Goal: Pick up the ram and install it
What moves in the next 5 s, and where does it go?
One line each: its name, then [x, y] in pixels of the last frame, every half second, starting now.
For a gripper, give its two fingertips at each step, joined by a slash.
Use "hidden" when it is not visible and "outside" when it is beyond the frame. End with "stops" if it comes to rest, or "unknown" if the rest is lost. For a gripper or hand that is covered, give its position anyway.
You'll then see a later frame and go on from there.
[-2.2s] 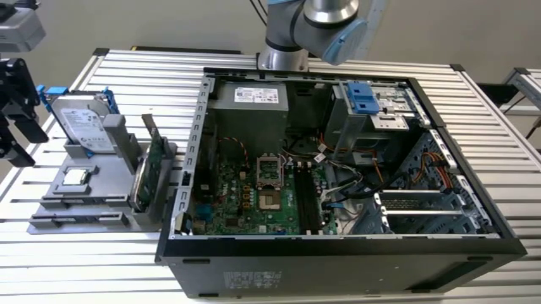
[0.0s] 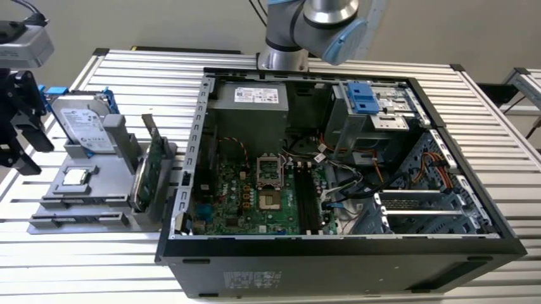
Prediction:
gripper: [19, 182]/[48, 133] [21, 185]/[50, 136] [23, 187]/[51, 138] [25, 189]/[52, 141] [26, 192]/[54, 143] [28, 194]/[55, 146] [30, 196]/[57, 149] [32, 199]/[59, 152] [34, 201]/[60, 154] [37, 201]/[63, 155] [39, 203]/[64, 157]

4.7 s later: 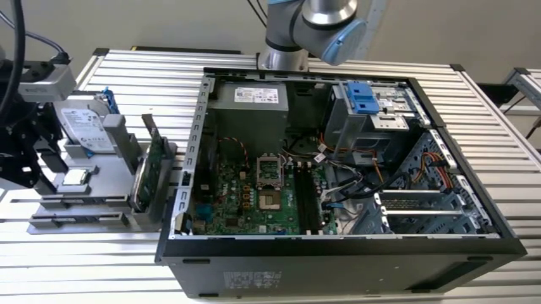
gripper: [38, 202]/[63, 156] [39, 204]/[65, 158] [41, 205]/[66, 159] [42, 206]/[67, 160] [43, 206]/[67, 160] [44, 206]/[68, 161] [45, 207]/[68, 162] [46, 208]/[69, 163] [47, 210]/[70, 164] stops

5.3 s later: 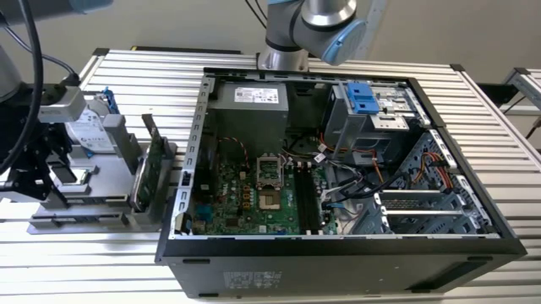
gripper: [50, 213]/[72, 167] [50, 213]/[73, 168] [51, 214]/[73, 169] [51, 216]/[73, 170] [51, 218]/[73, 172] [51, 219]/[74, 173] [52, 221]/[74, 175] [53, 223]/[74, 177] [52, 226]/[74, 179] stops

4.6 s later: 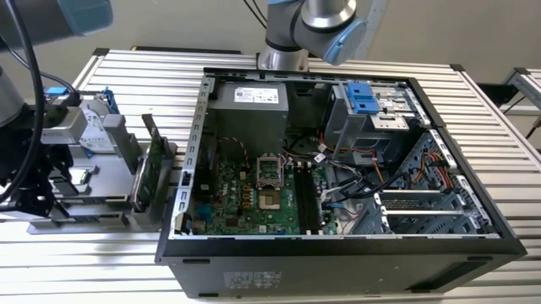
gripper: [52, 228]/[74, 181] [54, 229]/[75, 182] [55, 230]/[76, 184] [57, 232]/[77, 185] [59, 234]/[79, 187] [61, 236]/[81, 190] [63, 237]/[82, 191] [65, 238]/[84, 193] [67, 239]/[85, 194] stops

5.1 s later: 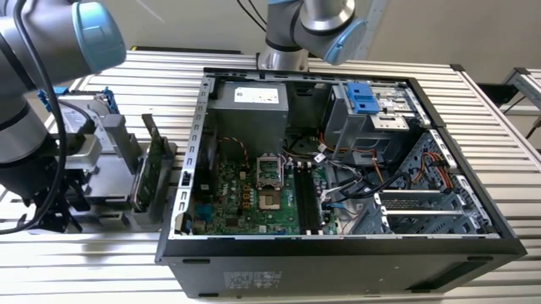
gripper: [68, 242]/[86, 197] [69, 243]/[87, 198] [70, 242]/[87, 197] [70, 243]/[88, 198] [70, 243]/[88, 198] [83, 223]/[83, 223] stops

